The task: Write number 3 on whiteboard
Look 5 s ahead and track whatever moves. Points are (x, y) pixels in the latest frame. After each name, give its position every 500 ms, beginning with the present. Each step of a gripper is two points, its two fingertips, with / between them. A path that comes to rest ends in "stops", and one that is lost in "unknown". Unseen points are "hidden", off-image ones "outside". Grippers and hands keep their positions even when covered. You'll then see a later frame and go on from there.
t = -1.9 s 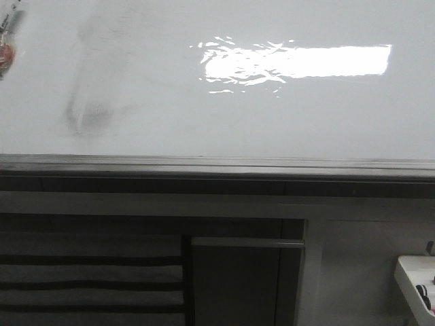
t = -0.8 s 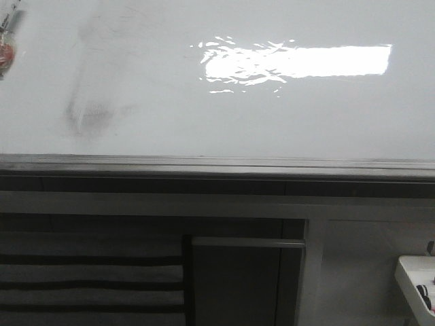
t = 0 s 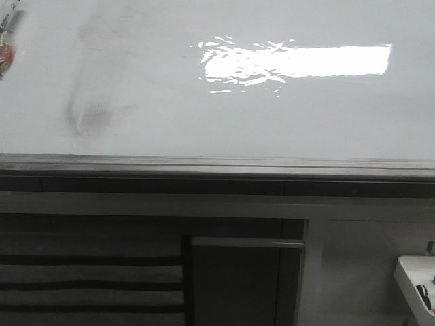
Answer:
marker with taped red magnet: (3, 39) (3, 39) (3, 39) (3, 39) (3, 39) (3, 39) (3, 39) (0, 24) (9, 3) (48, 1) (70, 0)
left gripper: outside outside outside outside outside outside (5, 75)/(2, 53) outside (7, 33)/(0, 14) (43, 24)/(29, 5) (61, 23)/(44, 1)

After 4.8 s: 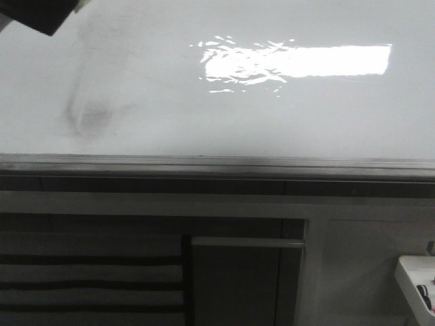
marker with taped red magnet: (71, 0) (68, 0) (67, 0) (69, 0) (74, 0) (101, 0) (161, 1) (298, 5) (365, 18) (299, 16) (282, 42)
left gripper: (65, 19)/(46, 0) (56, 29)/(39, 3) (54, 30)/(37, 4) (56, 32)/(39, 5) (62, 35)/(45, 7) (68, 40)/(53, 6) (72, 47)/(63, 1) (63, 31)/(52, 0) (16, 7)/(3, 0) outside outside
right gripper: outside outside outside outside outside outside outside outside (408, 16)/(421, 24) outside (285, 35)/(304, 39)

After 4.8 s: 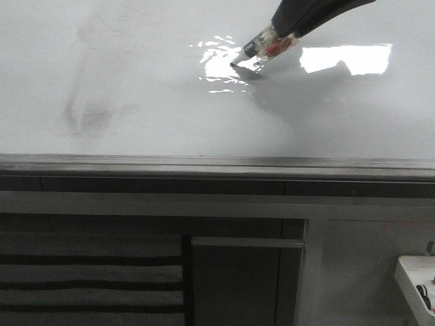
marker with taped red magnet: (273, 37) (296, 49) (292, 46) (247, 20) (215, 5) (204, 1) (203, 0) (159, 8) (90, 21) (72, 32) (53, 42)
left gripper: outside outside outside (42, 52)/(48, 18) (127, 56)/(128, 16) (186, 47)/(176, 13) (187, 39)/(172, 12) (147, 46)/(133, 20) (85, 56)/(72, 31) (69, 66)/(57, 34) (53, 76)/(41, 37)
right gripper: (277, 30)/(295, 34) (298, 42)/(317, 46) (311, 50)/(330, 54) outside outside outside outside outside outside outside outside

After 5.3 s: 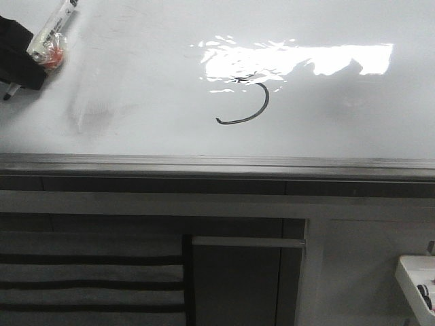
left gripper: (43, 81)/(31, 39) (53, 82)/(32, 35) outside outside outside outside outside outside outside outside outside

